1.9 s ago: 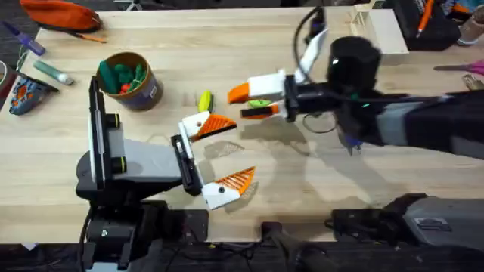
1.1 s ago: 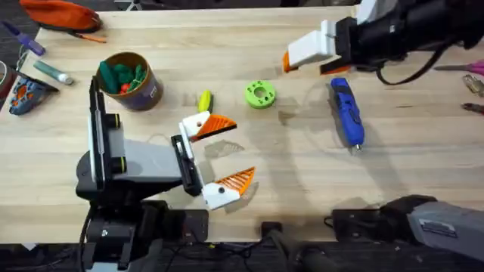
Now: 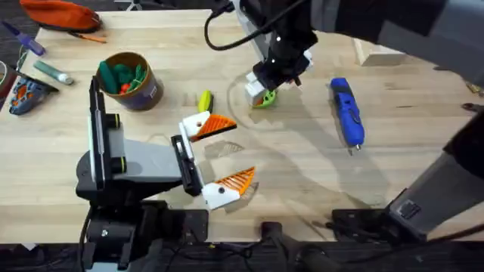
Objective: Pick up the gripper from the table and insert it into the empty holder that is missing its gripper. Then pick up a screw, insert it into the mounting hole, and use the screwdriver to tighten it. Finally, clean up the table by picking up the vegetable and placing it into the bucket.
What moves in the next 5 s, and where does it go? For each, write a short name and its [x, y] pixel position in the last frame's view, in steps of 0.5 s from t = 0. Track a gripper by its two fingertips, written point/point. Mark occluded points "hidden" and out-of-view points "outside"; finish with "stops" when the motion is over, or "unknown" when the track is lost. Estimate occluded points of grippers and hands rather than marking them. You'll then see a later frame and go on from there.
robot's right gripper: [262, 99]/[287, 82] [258, 103]/[277, 92] [261, 101]/[271, 96] [263, 99]/[268, 97] stops

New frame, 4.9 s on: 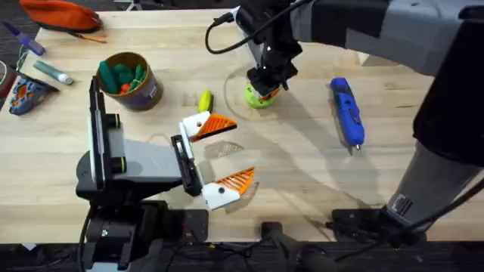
small black screw: [261, 101] [261, 101] [260, 98] [262, 94] [271, 85] [264, 66] hidden hidden hidden hidden hidden
robot's right gripper: [267, 95]/[267, 95] [267, 95]/[267, 95] [266, 91]/[266, 91] [266, 88]/[266, 88] [274, 78]/[274, 78] [265, 56]/[265, 56] [240, 68]/[240, 68] [224, 84]/[224, 84] [204, 96]/[204, 96] [197, 108]/[197, 108] [195, 113]/[195, 113]

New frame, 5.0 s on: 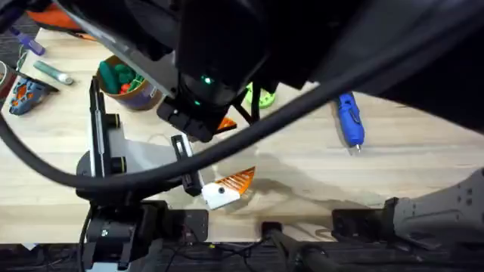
robot's right gripper: [195, 113]/[195, 113] [195, 114]/[195, 114] [195, 117]/[195, 117] [196, 116]/[196, 116] [195, 119]/[195, 119] [195, 119]/[195, 119] [195, 119]/[195, 119] [193, 123]/[202, 109] [190, 127]/[215, 90] [185, 128]/[213, 88] [200, 85]/[240, 51]

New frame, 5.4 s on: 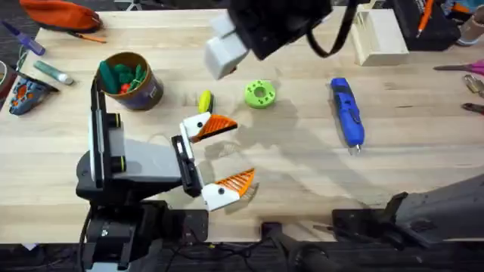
small black screw: [200, 125] [200, 125] [200, 125] [200, 125] [200, 125] [200, 127] [206, 147] stops
robot's left gripper: [239, 127]/[256, 169] [239, 127]/[256, 169] [239, 127]/[256, 168] [239, 127]/[256, 169] [239, 127]/[256, 169] [240, 130]/[255, 166] [247, 147]/[247, 147] stops
robot's right gripper: [229, 64]/[272, 39] [268, 69]/[312, 53] [328, 71]/[374, 69] [350, 72]/[398, 75] [350, 73]/[398, 75] [350, 73]/[398, 75] [349, 74]/[397, 76] [343, 73]/[387, 76] [343, 87]/[382, 86] [334, 98]/[368, 96] [332, 99]/[365, 98]

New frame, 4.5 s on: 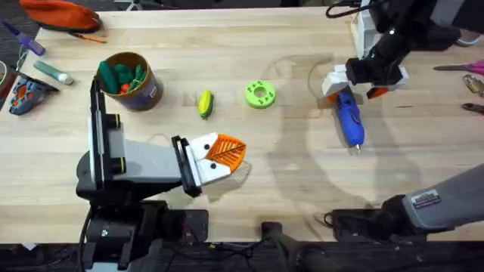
blue electric screwdriver: [347, 113] [347, 113] [347, 113] [347, 113] [347, 113] [347, 113] [346, 112] [346, 110] [352, 96] [360, 63] [349, 40]
robot's right gripper: [334, 98]/[368, 96] [332, 99]/[365, 98] [328, 104]/[359, 102] [329, 105]/[358, 104] [334, 105]/[354, 104] [340, 105]/[349, 104] [342, 105]/[348, 105] [341, 102]/[346, 102] [347, 90]/[352, 90] [370, 42]/[377, 41] outside

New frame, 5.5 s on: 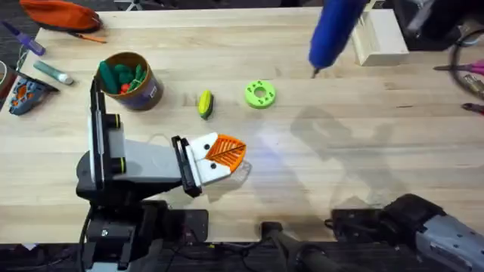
blue electric screwdriver: [339, 17] [287, 28] [265, 38] [247, 50] [228, 60] [203, 65] [188, 69] [178, 73] [177, 76] [177, 79] [178, 82]
robot's right gripper: outside outside [252, 16]/[253, 9] [230, 46]/[230, 39] [208, 77]/[206, 67] [184, 83]/[182, 73] [173, 96]/[170, 85] [163, 93]/[160, 83] [165, 97]/[163, 87] [166, 99]/[163, 89] [166, 102]/[164, 93]

